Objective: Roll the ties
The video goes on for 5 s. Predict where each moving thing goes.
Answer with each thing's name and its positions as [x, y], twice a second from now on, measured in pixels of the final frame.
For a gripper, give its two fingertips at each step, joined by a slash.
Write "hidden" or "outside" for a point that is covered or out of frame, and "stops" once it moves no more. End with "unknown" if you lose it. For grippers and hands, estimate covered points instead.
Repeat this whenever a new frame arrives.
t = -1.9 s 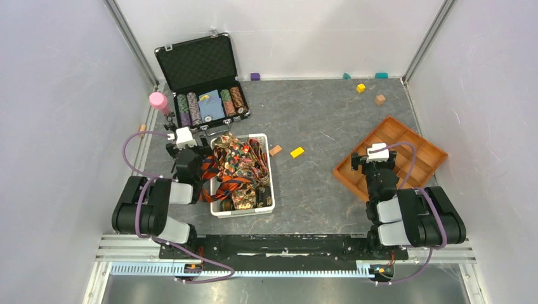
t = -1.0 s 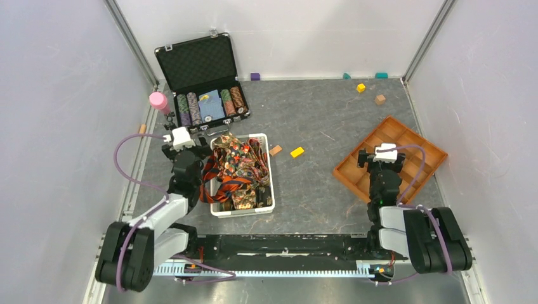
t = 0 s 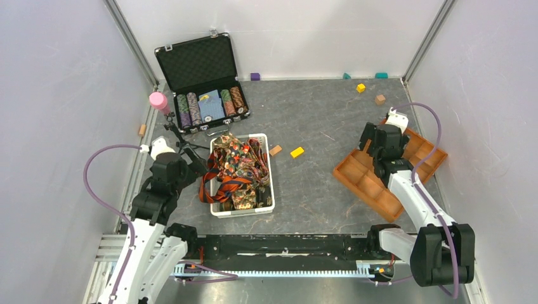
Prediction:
orange and navy striped tie: [221, 178] [221, 178] [221, 178] [221, 178] [222, 178] [220, 173] [215, 165] [214, 147] [216, 130] [197, 106] [191, 103]
robot's left gripper: [183, 173]/[204, 161] [188, 188]/[208, 174] [189, 195]/[207, 179] [196, 195]/[210, 182] [202, 187]/[203, 186] [201, 170]/[201, 170] [205, 151]/[205, 151] [199, 123]/[199, 123] [204, 88]/[204, 88] [180, 57]/[180, 57] [178, 60]/[178, 60]
robot's right gripper: [366, 141]/[390, 148] [357, 145]/[380, 151] [354, 146]/[376, 152] [352, 147]/[374, 153] [352, 148]/[374, 154] [351, 148]/[373, 154] [339, 146]/[360, 149] [316, 155]/[337, 153] [281, 173]/[298, 166] [230, 204]/[243, 185] [216, 235]/[224, 210]

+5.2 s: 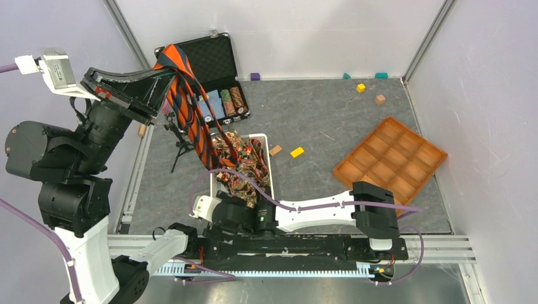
orange and navy striped tie: [192, 106] [185, 105] [188, 116] [195, 127] [207, 138] [216, 145] [217, 149] [218, 152] [222, 155] [239, 158] [250, 159]
white basket of patterned ties: [241, 175] [245, 161] [275, 141] [301, 119] [319, 100] [318, 99] stops
wooden compartment tray: [390, 168] [390, 168] [390, 168] [390, 168] [390, 168] [390, 168] [390, 168] [386, 154] [376, 135] stops
yellow rectangular block: [297, 152] [297, 152] hidden hidden [315, 154] stops
tan rectangular block: [275, 150] [278, 149] [305, 146] [319, 144] [319, 144] [319, 144] [319, 144] [319, 144] [319, 144] [319, 144] hidden
robot's left gripper: [177, 63]/[177, 63] [174, 69]/[174, 69] [175, 73]/[175, 73] [181, 81]/[181, 81] [196, 92]/[196, 92] [207, 104]/[207, 104] [209, 109]/[209, 109] [211, 112]/[211, 112] [216, 113]/[216, 113] [237, 123]/[237, 123] [243, 121]/[243, 121]
robot's right gripper: [220, 228]/[228, 204] [234, 197]/[243, 182] [258, 169]/[271, 160] [273, 140]/[288, 133] [287, 113]/[306, 108] [353, 129]/[376, 135] [367, 157]/[388, 169] [356, 140]/[373, 150] [349, 115]/[367, 123] [342, 115]/[362, 120] [295, 148]/[312, 141]

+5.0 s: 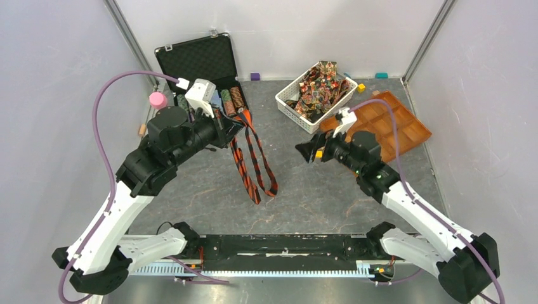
orange and navy striped tie: [251, 160] [241, 151] [247, 151] [243, 151] [241, 150] [240, 151] [245, 152] [282, 144] [344, 139] [384, 134] [380, 129]
robot's left gripper: [243, 122]/[243, 122] [241, 115]/[241, 115] [240, 115]/[240, 115] [238, 115]/[238, 115] [238, 115]/[238, 115] [233, 113]/[233, 113] [218, 124]/[218, 124] [233, 137]/[233, 137] [287, 148]/[287, 148] [330, 158]/[330, 158] [329, 157]/[332, 159]
robot's right gripper: [297, 145]/[315, 138] [278, 180]/[294, 171] [264, 184]/[280, 175] [254, 179]/[270, 171] [250, 174]/[263, 167] [258, 174]/[260, 173] [288, 146]/[288, 146] [342, 91]/[342, 91] [415, 73]/[415, 73] [452, 59]/[452, 59] [445, 48]/[445, 48]

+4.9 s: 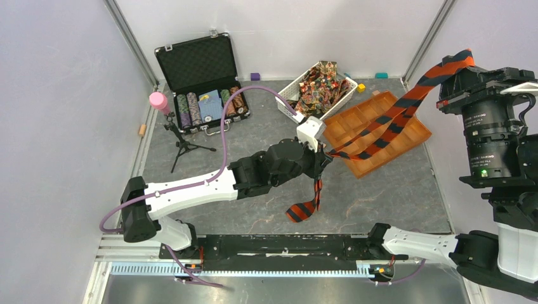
orange and navy striped tie: [387, 132] [364, 123] [403, 118] [462, 160] [416, 192] [378, 194] [353, 190] [327, 185] [316, 182] stops
robot's left gripper: [330, 157]/[332, 158] [325, 166]/[332, 171] [312, 161]/[324, 169] [296, 159]/[309, 166] [267, 161]/[279, 166] [240, 164]/[252, 167] [234, 166]/[245, 168] [223, 166]/[236, 167] [216, 165]/[233, 165] [227, 165]/[247, 164] [210, 165]/[224, 158]
robot's right gripper: [448, 53]/[448, 53] [414, 37]/[414, 37] [471, 29]/[471, 29] outside [390, 55]/[390, 55] [295, 124]/[295, 124] [251, 136]/[251, 136] [212, 160]/[229, 148] [234, 155]/[253, 141] [302, 151]/[325, 147] [318, 167]/[341, 165]

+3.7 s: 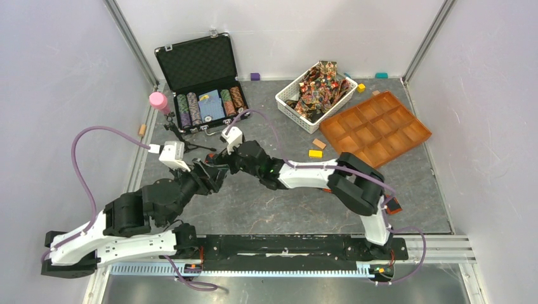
robot's left gripper: [214, 165]/[229, 165] [218, 165]/[236, 165] [218, 162]/[236, 157] [212, 165]/[224, 158] [215, 162]/[227, 156] [215, 165]/[227, 158] [215, 165]/[227, 158] [215, 165]/[227, 158] [213, 165]/[225, 158] [209, 166]/[221, 159] [207, 167]/[221, 159]
robot's right gripper: [213, 164]/[229, 149] [276, 145]/[298, 138] [317, 159]/[340, 157] [320, 169]/[342, 167] [325, 172]/[348, 170] [331, 181]/[347, 181] [330, 184]/[340, 184] [332, 186]/[336, 186] [325, 185]/[325, 185] [307, 189]/[307, 189] [312, 187]/[312, 187]

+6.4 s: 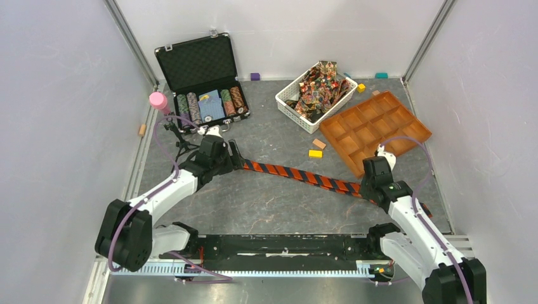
robot's left gripper: [226, 166]/[243, 161] [230, 164]/[246, 160] [244, 165]/[260, 165] [246, 161]/[261, 163] [246, 164]/[257, 166] [250, 162]/[253, 162] [248, 160]/[248, 160] [241, 160]/[241, 160] [236, 162]/[236, 162] [232, 166]/[232, 166] [226, 168]/[226, 168]
robot's right gripper: [365, 191]/[365, 191] [374, 197]/[374, 197] [375, 193]/[384, 197] [367, 188]/[386, 195] [363, 187]/[382, 193] [361, 187]/[381, 193] [361, 187]/[381, 193] [359, 187]/[379, 192] [348, 182]/[368, 186] [331, 186]/[345, 187] [351, 186]/[371, 190]

